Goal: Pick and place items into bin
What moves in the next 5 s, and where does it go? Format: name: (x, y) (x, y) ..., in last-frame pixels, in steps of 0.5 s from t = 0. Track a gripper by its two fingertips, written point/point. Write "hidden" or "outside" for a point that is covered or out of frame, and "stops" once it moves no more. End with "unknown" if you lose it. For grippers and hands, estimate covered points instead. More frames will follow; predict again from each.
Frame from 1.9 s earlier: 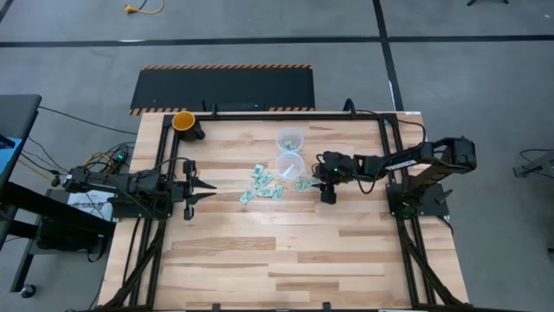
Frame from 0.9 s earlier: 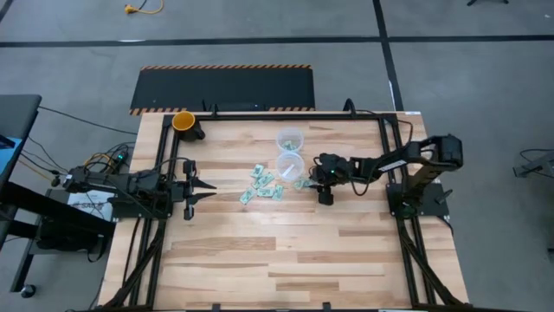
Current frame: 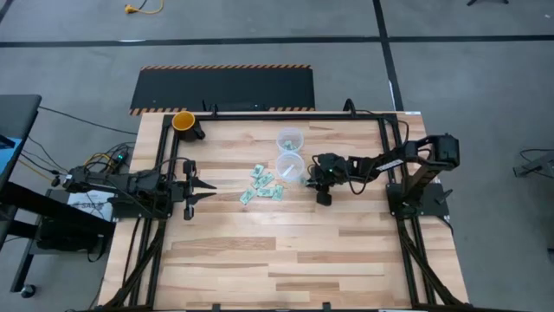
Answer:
green candy packet: (309, 185) (310, 191) (312, 197) (306, 181) (295, 155) (289, 142) stops
robot's right gripper: (310, 188)/(310, 185) (310, 190)/(310, 190) (313, 201)/(313, 201) (305, 182)/(305, 182) (290, 148)/(290, 148) (286, 138)/(286, 136) (290, 139)/(291, 134) (305, 159)/(306, 154) (309, 178)/(311, 173) (309, 187)/(310, 180) (306, 187)/(309, 176)

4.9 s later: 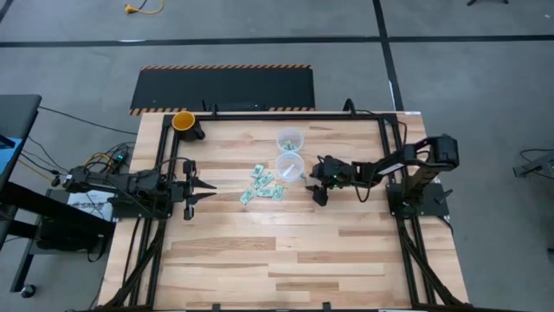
green candy packet: (302, 177) (302, 177) (303, 177) (306, 177) (307, 177) (307, 166) (307, 152) (306, 137) (297, 131) (291, 137) (291, 144)
robot's right gripper: (306, 187)/(310, 176) (305, 185)/(309, 173) (303, 182)/(307, 170) (306, 180)/(308, 175) (307, 178)/(307, 178) (308, 182)/(308, 182) (307, 178)/(307, 178) (305, 134)/(305, 134) (291, 133)/(291, 133) (291, 136)/(291, 136) (290, 138)/(293, 132)

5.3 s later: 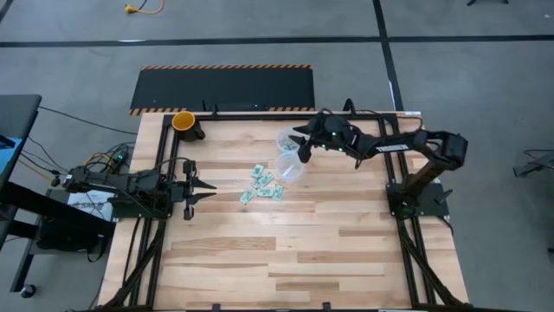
robot's left gripper: (217, 190)/(216, 193) (217, 190)/(216, 193) (217, 190)/(216, 193) (217, 190)/(216, 193) (217, 190)/(216, 193) (217, 190)/(216, 193) (217, 190)/(216, 193) (216, 190)/(217, 193) (206, 213)/(204, 217) (195, 202)/(195, 206) (209, 188)/(209, 193)
robot's right gripper: (289, 136)/(292, 130) (303, 150)/(305, 143) (323, 170)/(324, 162) (338, 180)/(338, 172) (342, 184)/(342, 176) stops

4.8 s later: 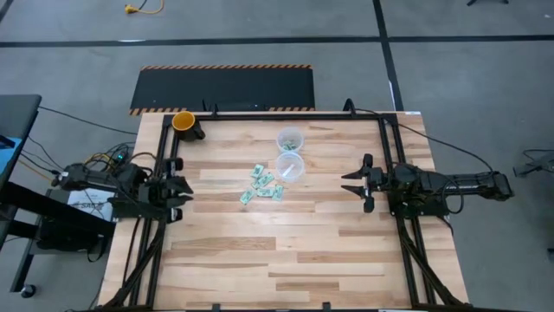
green candy packet: (248, 196) (248, 196) (248, 196) (248, 196) (248, 196) (249, 196) (250, 197) (267, 180) (280, 170) (288, 166) (288, 170)
robot's left gripper: (192, 194)/(192, 199) (241, 177)/(241, 181) (247, 177)/(249, 185) (243, 180)/(246, 187) (249, 192)/(251, 198) (249, 194)/(251, 200) (250, 199)/(250, 200) (270, 180)/(270, 181) (280, 163)/(280, 163) (291, 166)/(291, 166) (289, 161)/(290, 165)

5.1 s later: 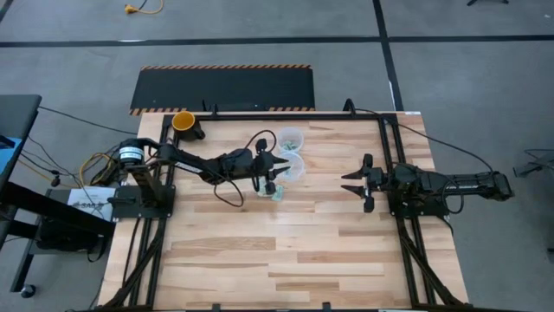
green candy packet: (266, 192) (266, 192) (266, 192) (266, 192) (266, 192) (266, 192) (266, 192) (266, 192) (266, 192) (277, 180) (283, 173)
robot's left gripper: (289, 161)/(290, 167) (284, 183)/(283, 190) (271, 193)/(270, 199) (264, 191)/(264, 197) (263, 188)/(263, 194) (263, 186)/(263, 194) (263, 186)/(263, 193) (267, 191)/(267, 198) (266, 195)/(266, 196) (274, 182)/(274, 182) (285, 163)/(285, 164)

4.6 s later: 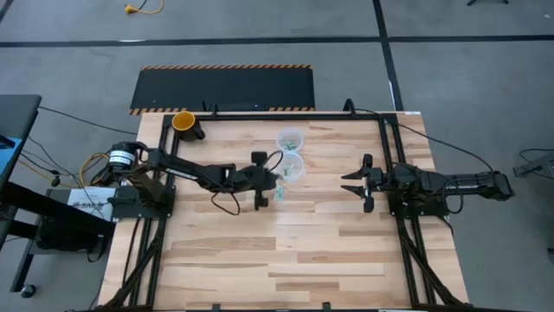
robot's left gripper: (279, 174)/(279, 175) (286, 163)/(286, 164) (280, 168)/(280, 175) (278, 189)/(278, 196) (282, 194)/(281, 202) (278, 191)/(277, 199) (279, 192)/(279, 200) (277, 193)/(277, 201) (278, 193)/(278, 201) (278, 195)/(278, 199) (279, 195)/(279, 196)

